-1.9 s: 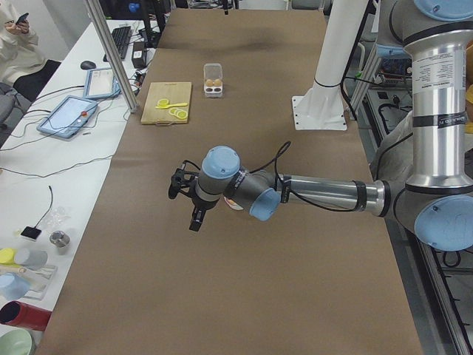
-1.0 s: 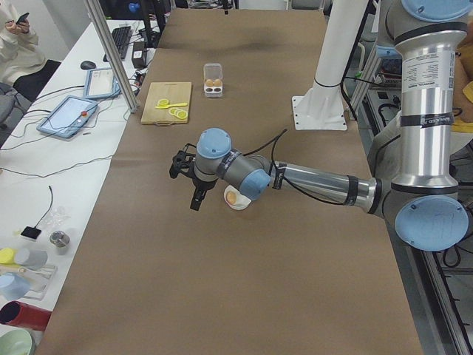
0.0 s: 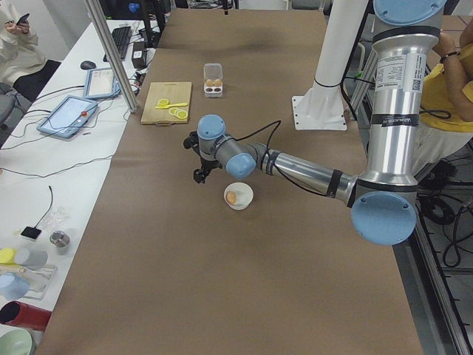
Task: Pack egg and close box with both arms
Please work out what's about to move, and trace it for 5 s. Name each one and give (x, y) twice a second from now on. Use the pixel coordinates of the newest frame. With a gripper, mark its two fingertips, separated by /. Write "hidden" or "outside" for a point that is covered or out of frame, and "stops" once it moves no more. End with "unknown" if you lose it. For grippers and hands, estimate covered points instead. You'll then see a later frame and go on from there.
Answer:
robot's left gripper: (203, 183)/(219, 170) (209, 196)/(224, 187) (216, 199)/(231, 191) (223, 198)/(238, 190) (228, 198)/(241, 191) (230, 199)/(243, 192) (231, 200)/(244, 194) (229, 197)/(243, 190) (227, 195)/(240, 189) (228, 195)/(239, 190) (229, 197)/(239, 193)

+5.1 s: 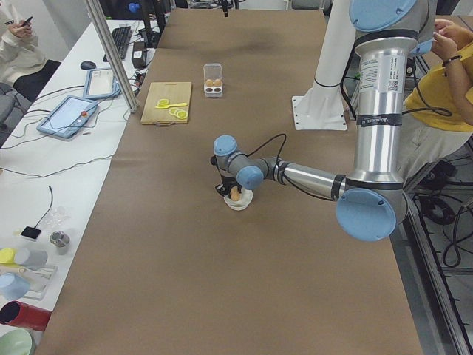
brown egg: (235, 195) (236, 193) (236, 191) (231, 177) (221, 154) (216, 133) (219, 115) (220, 96) (218, 90) (216, 86) (216, 83)
robot's left gripper: (229, 197)/(239, 193) (230, 197)/(239, 193) (231, 194)/(240, 190) (229, 190)/(239, 185) (218, 167)/(227, 162) (208, 134)/(216, 128) (213, 114)/(221, 109) (216, 99)/(223, 94) (210, 90)/(217, 86) (209, 85)/(216, 81) (211, 86)/(217, 83)

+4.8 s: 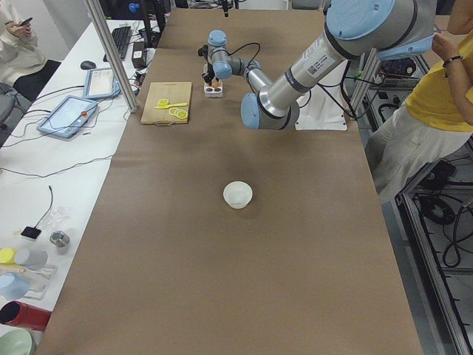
robot's left gripper: (209, 85)/(216, 82) (213, 87)/(220, 84) (213, 84)/(220, 81) (211, 83)/(217, 81) (209, 83)/(216, 80) (209, 80)/(216, 78) (208, 80)/(217, 77) (204, 81)/(217, 76) (199, 89)/(213, 84) (193, 108)/(207, 100) (184, 138)/(198, 126)

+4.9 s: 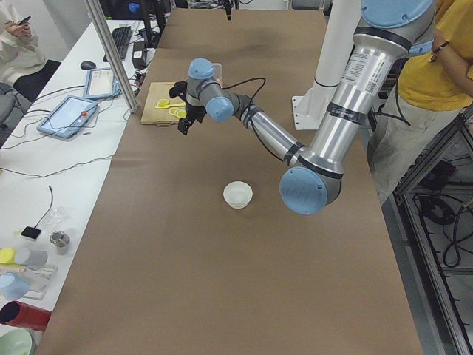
robot's left gripper: (185, 133)/(199, 122) (186, 174)/(200, 160) (203, 213)/(215, 194) (226, 239)/(236, 217) (229, 245)/(239, 222) (229, 245)/(239, 222) (228, 244)/(238, 221) (227, 244)/(237, 221) (227, 246)/(237, 222) (226, 248)/(235, 224) (218, 245)/(226, 221)
robot's right gripper: (229, 21)/(227, 14) (225, 29)/(222, 23) (225, 41)/(222, 36) (220, 51)/(219, 50) (214, 61)/(214, 61) (208, 67)/(208, 67) (204, 72)/(204, 72) (201, 75)/(201, 75) (197, 57)/(196, 54) (201, 33)/(201, 28) (212, 20)/(213, 15)

